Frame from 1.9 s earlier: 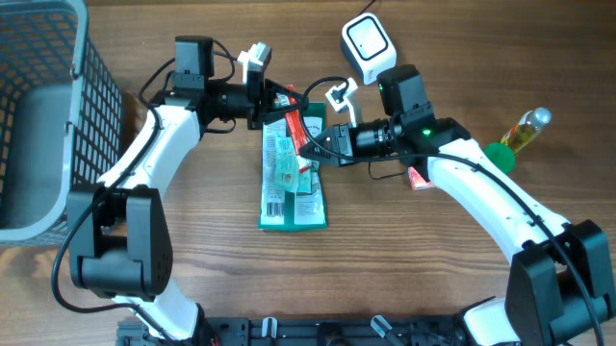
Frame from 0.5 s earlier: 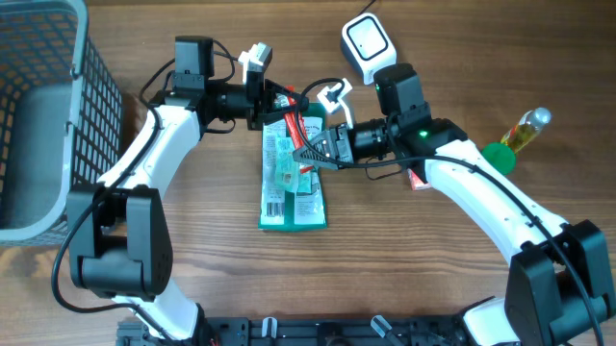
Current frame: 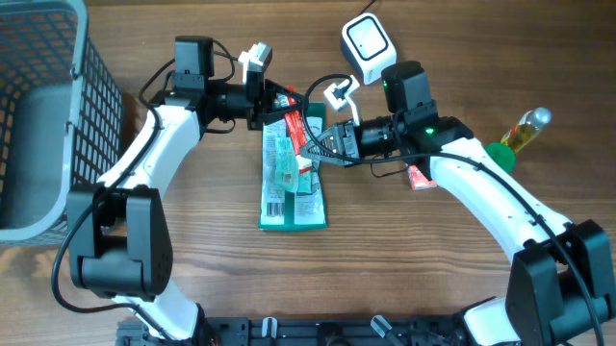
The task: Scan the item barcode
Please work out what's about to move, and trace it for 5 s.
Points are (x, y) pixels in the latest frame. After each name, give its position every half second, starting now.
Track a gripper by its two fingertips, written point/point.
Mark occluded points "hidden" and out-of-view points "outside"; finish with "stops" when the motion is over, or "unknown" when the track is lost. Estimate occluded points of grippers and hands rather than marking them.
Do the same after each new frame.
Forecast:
red stick packet: (296, 130) (296, 130) (296, 130) (297, 132) (296, 130) (297, 130) (297, 131) (298, 130) (301, 130) (312, 133) (322, 136)
robot's left gripper: (306, 104)/(306, 104) (306, 104)/(306, 104) (306, 104)/(306, 100) (257, 84)/(255, 69) (301, 100)/(300, 92) (313, 106)/(312, 99) (318, 105)/(318, 105) (318, 108)/(317, 103) (305, 110)/(321, 93) (229, 136)/(268, 121) (222, 136)/(262, 121)
robot's right gripper: (303, 152)/(303, 151) (301, 158)/(304, 155) (300, 158)/(300, 157) (302, 163)/(302, 162) (300, 158)/(300, 158) (300, 159)/(300, 158) (300, 158)/(300, 158) (300, 158)/(300, 157) (300, 160)/(300, 159) (313, 163)/(313, 163) (315, 161)/(316, 161)

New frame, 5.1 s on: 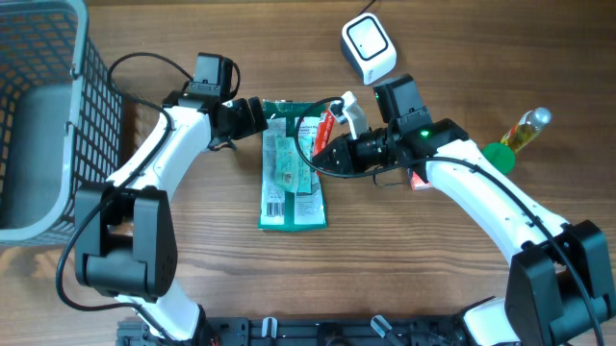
red stick packet: (322, 136) (322, 136) (357, 104) hidden hidden hidden hidden hidden (452, 155) stops
robot's right gripper: (315, 161)/(316, 160) (315, 161)/(316, 160) (349, 129)/(350, 129) (412, 48)/(413, 47) (412, 42)/(413, 42) (404, 52)/(404, 52) (402, 64)/(402, 63) (436, 91)/(436, 90) (436, 162)/(447, 159) (363, 158)/(386, 155) (297, 162)/(338, 163)

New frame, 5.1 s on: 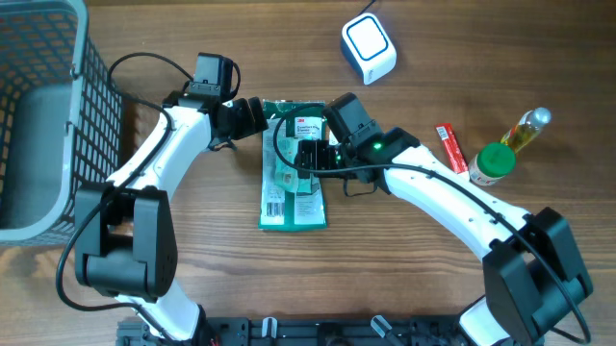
small light teal packet: (294, 164) (294, 164) (294, 164) (294, 165) (294, 165) (295, 165) (297, 143) (309, 148) (308, 153) (308, 152) (311, 148)
robot's left gripper: (222, 136)/(262, 121) (228, 146)/(258, 135) (237, 165)/(257, 158) (258, 176)/(271, 173) (272, 175)/(286, 171) (290, 177)/(292, 177) (292, 159)/(292, 159) (307, 164)/(307, 164) (307, 168)/(307, 168) (295, 173)/(305, 171) (298, 171)/(309, 168)
robot's right gripper: (297, 162)/(338, 163) (301, 164)/(343, 164) (332, 154)/(374, 162) (336, 154)/(379, 163) (336, 154)/(379, 163) (336, 154)/(378, 162) (325, 145)/(353, 153) (317, 134)/(323, 137) (312, 138)/(316, 138) stops

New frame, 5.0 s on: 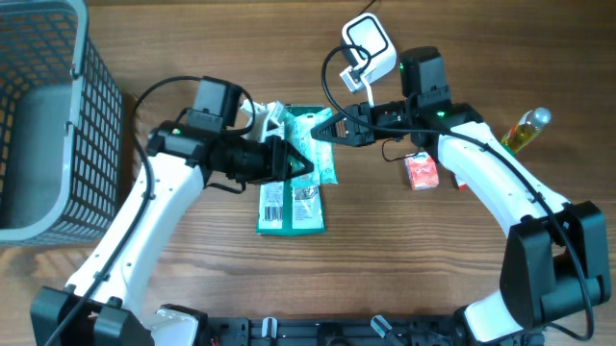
small light teal packet: (311, 148) (310, 150) (311, 151) (311, 151) (311, 151) (313, 154) (325, 163) (328, 175) stops
robot's left gripper: (298, 171)/(309, 168) (304, 163)/(308, 162) (307, 171)/(313, 170) (309, 177)/(309, 177) (309, 175)/(310, 175) (302, 170)/(314, 171) (221, 136)/(257, 124) (186, 145)/(227, 125) stops
robot's right gripper: (314, 134)/(314, 134) (313, 135)/(313, 135) (313, 135)/(313, 135) (312, 132)/(313, 136) (312, 134)/(312, 134) (315, 136)/(316, 137) (322, 143)/(323, 144) (330, 160)/(332, 161) stops

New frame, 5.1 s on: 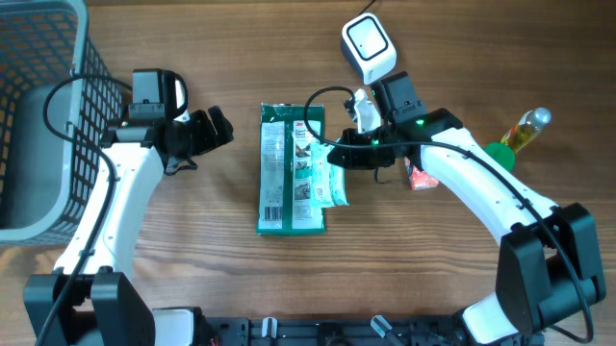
small light teal packet: (328, 174) (329, 173) (330, 173) (336, 170) (372, 113) (390, 33) (369, 26) (357, 32) (368, 67) (392, 120) (415, 173)
robot's right gripper: (330, 159)/(333, 159) (332, 158)/(334, 158) (332, 158)/(335, 158) (334, 161)/(336, 161) (384, 76)/(388, 74) (390, 10)/(393, 8) (359, 12)/(362, 10) (342, 31)/(345, 29) (379, 77)/(383, 76) (399, 179)/(403, 179) (421, 175)/(424, 175)

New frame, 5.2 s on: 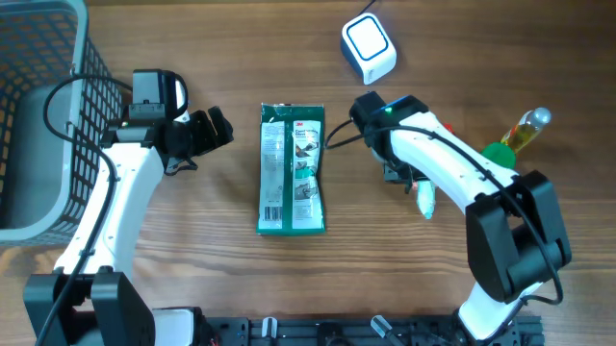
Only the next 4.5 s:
small light teal packet: (424, 194) (411, 195) (403, 195) stops
robot's left gripper: (188, 150)/(229, 130) (188, 150)/(229, 130) (188, 150)/(229, 130) (188, 150)/(229, 130) (188, 143)/(228, 123) (222, 150)/(222, 150) (234, 171)/(234, 171) (234, 171)/(234, 171) (239, 172)/(239, 172) (249, 173)/(249, 173)
robot's right gripper: (425, 172)/(428, 172) (391, 150)/(432, 151) (322, 163)/(361, 167) (324, 180)/(361, 186) stops

